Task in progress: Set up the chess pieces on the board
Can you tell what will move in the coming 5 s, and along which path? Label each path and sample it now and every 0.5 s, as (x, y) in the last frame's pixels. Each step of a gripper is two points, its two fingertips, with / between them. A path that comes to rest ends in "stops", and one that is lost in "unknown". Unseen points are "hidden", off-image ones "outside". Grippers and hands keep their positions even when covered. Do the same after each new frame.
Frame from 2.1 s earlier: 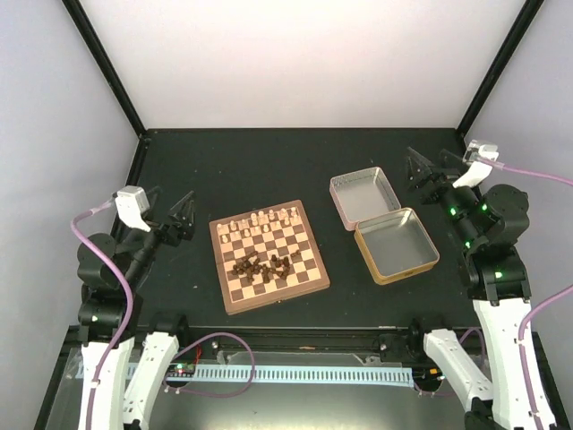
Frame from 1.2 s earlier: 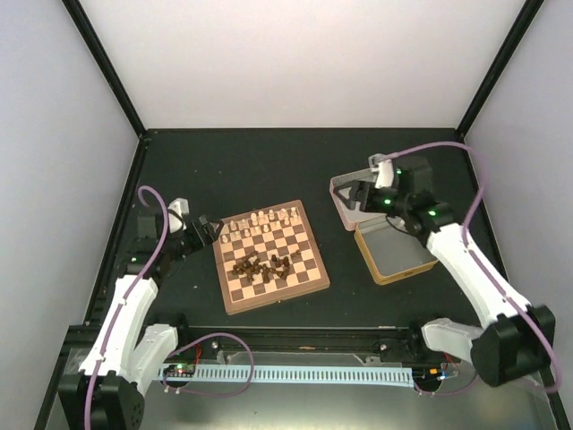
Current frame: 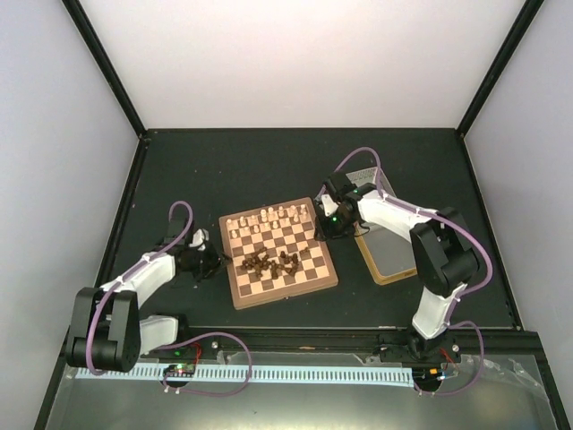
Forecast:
dark chess piece: (295, 257) (300, 255) (303, 254) (303, 254) (303, 254) (303, 254) (311, 255) (328, 266) stops
left gripper: (227, 256)/(232, 260) (232, 254)/(237, 258) (235, 254)/(240, 258) (235, 254)/(240, 258) (235, 254)/(240, 258) (235, 254)/(240, 258) (235, 255)/(240, 258) (234, 255)/(239, 259) (233, 253)/(237, 257) (221, 234)/(225, 239) (212, 223)/(215, 228)
right gripper: (315, 237)/(316, 230) (318, 238)/(318, 231) (317, 237)/(317, 229) (311, 243)/(313, 237) (305, 250)/(309, 246) (301, 256)/(306, 252) (308, 257)/(314, 253) (325, 269)/(330, 265) (325, 268)/(331, 263) (300, 268)/(305, 261) (279, 272)/(285, 266)

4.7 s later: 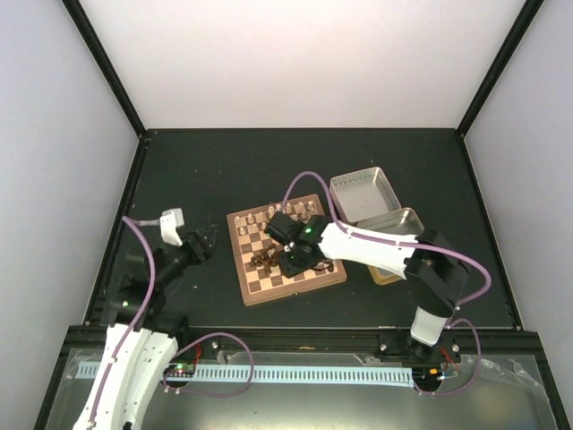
dark chess piece: (282, 269) hidden hidden hidden (271, 251) (267, 250) (266, 252) (268, 250) hidden hidden hidden
left gripper: (215, 225)/(218, 229) (210, 222)/(212, 226) (209, 219)/(212, 224) (223, 222)/(225, 227) (246, 232)/(248, 236) (261, 237)/(263, 243) (265, 243)/(266, 248) (269, 243)/(269, 249) (276, 252)/(274, 261) (290, 271)/(286, 278) (292, 272)/(286, 279)
right gripper: (283, 271)/(287, 265) (276, 273)/(283, 266) (275, 273)/(281, 267) (278, 264)/(281, 259) (271, 252)/(273, 248) (267, 255)/(269, 250) (267, 260)/(269, 251) (293, 253)/(290, 241) (323, 247)/(319, 230) (328, 248)/(324, 230) (328, 248)/(324, 230)

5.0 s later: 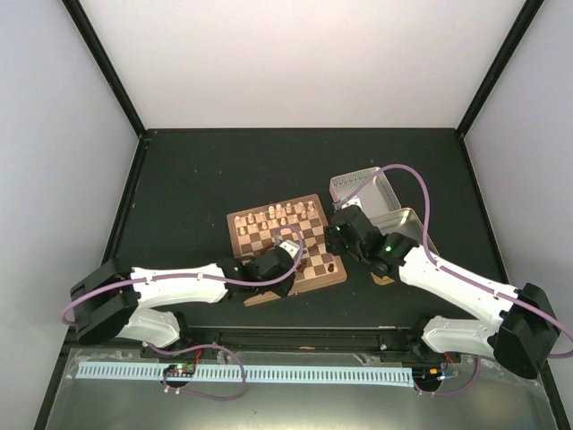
dark chess pawn: (312, 247) (312, 247) (312, 247) (312, 247) (312, 247) (312, 247) (312, 246) (309, 239) (301, 229) (294, 222) (294, 221)
left gripper: (292, 272)/(286, 279) (278, 250)/(274, 260) (264, 228)/(262, 240) (259, 238)/(257, 245) (260, 240)/(259, 246) (261, 240)/(259, 247) (262, 241)/(260, 248) (268, 239)/(268, 247) (279, 229)/(287, 238) (289, 219)/(298, 227) (292, 220)/(297, 224)
right gripper: (328, 248)/(324, 230) (321, 249)/(317, 233) (314, 251)/(311, 236) (307, 250)/(307, 239) (310, 246)/(313, 240) (308, 247)/(313, 242) (307, 247)/(312, 243) (307, 240)/(310, 235) (300, 229)/(301, 224) (295, 222)/(294, 216) (295, 222)/(293, 215)

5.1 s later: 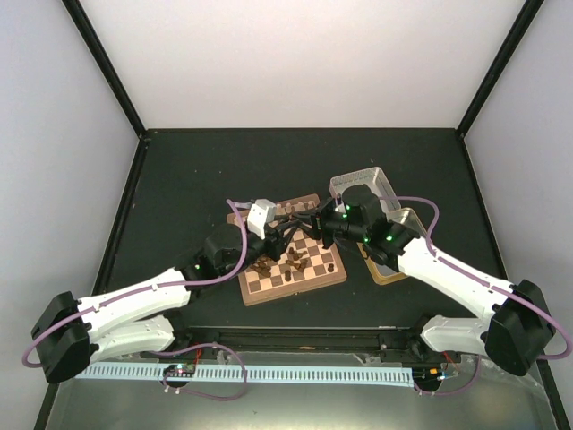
dark chess pawn: (294, 221) (293, 222) hidden hidden hidden (327, 258) (327, 258) (327, 258) (327, 258) hidden hidden
left gripper: (293, 220)/(297, 224) (292, 220)/(295, 224) (312, 229)/(310, 236) (326, 251)/(322, 256) (331, 256)/(325, 260) (330, 256)/(324, 260) (332, 256)/(323, 260) (323, 239)/(315, 247) (284, 216)/(279, 230) (265, 217)/(260, 232) (260, 216)/(255, 231)
right gripper: (295, 222)/(293, 215) (298, 226)/(292, 211) (352, 222)/(346, 208) (376, 229)/(378, 213) (378, 231)/(381, 215) (377, 232)/(381, 216) (378, 233)/(381, 216) (366, 235)/(365, 219) (327, 249)/(323, 239) (303, 262)/(304, 252) (296, 268)/(300, 260)

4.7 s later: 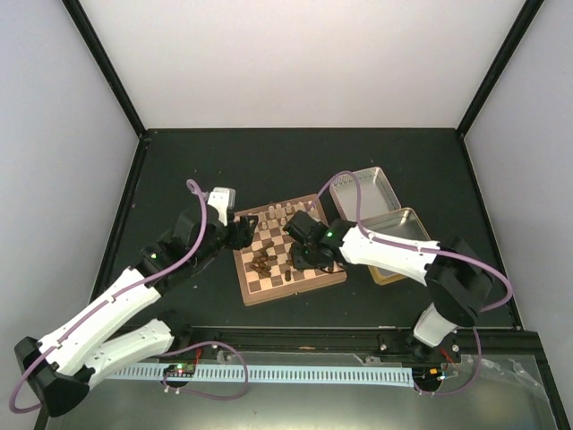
dark chess piece: (302, 266) hidden hidden hidden hidden hidden hidden hidden (268, 223) stops
left gripper: (259, 217)/(254, 232) (260, 215)/(256, 231) (261, 214)/(256, 230) (258, 215)/(254, 230) (255, 215)/(252, 230) (256, 221)/(253, 235) (257, 230)/(254, 242) (262, 229)/(264, 240) (266, 223)/(275, 234) (268, 221)/(277, 233) (271, 225)/(276, 232)
right gripper: (295, 266)/(298, 257) (297, 269)/(301, 261) (298, 271)/(302, 263) (295, 270)/(300, 263) (290, 269)/(295, 263) (287, 261)/(290, 255) (284, 251)/(285, 245) (275, 237)/(275, 231) (267, 224)/(266, 218) stops

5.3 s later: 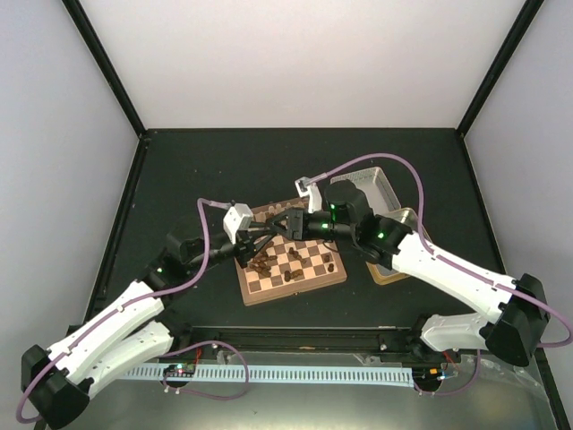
dark chess piece: (269, 225) (269, 229) (270, 236) (274, 235) hidden hidden hidden hidden hidden (310, 268) (310, 268)
left gripper: (271, 228)/(275, 234) (273, 233)/(277, 238) (273, 240)/(278, 245) (266, 223)/(280, 248) (248, 218)/(251, 225) (242, 231)/(244, 235) (241, 232)/(244, 236) (243, 234)/(246, 239) (248, 238)/(251, 242) (287, 250)/(286, 257) (304, 268)/(296, 274)
right gripper: (267, 224)/(267, 219) (269, 224)/(269, 219) (269, 231)/(269, 226) (273, 230)/(273, 225) (306, 247)/(307, 241) (305, 264)/(309, 259) (306, 272)/(310, 266) (306, 272)/(311, 266) (306, 271)/(311, 263) (337, 258)/(335, 245) (358, 266)/(359, 252)

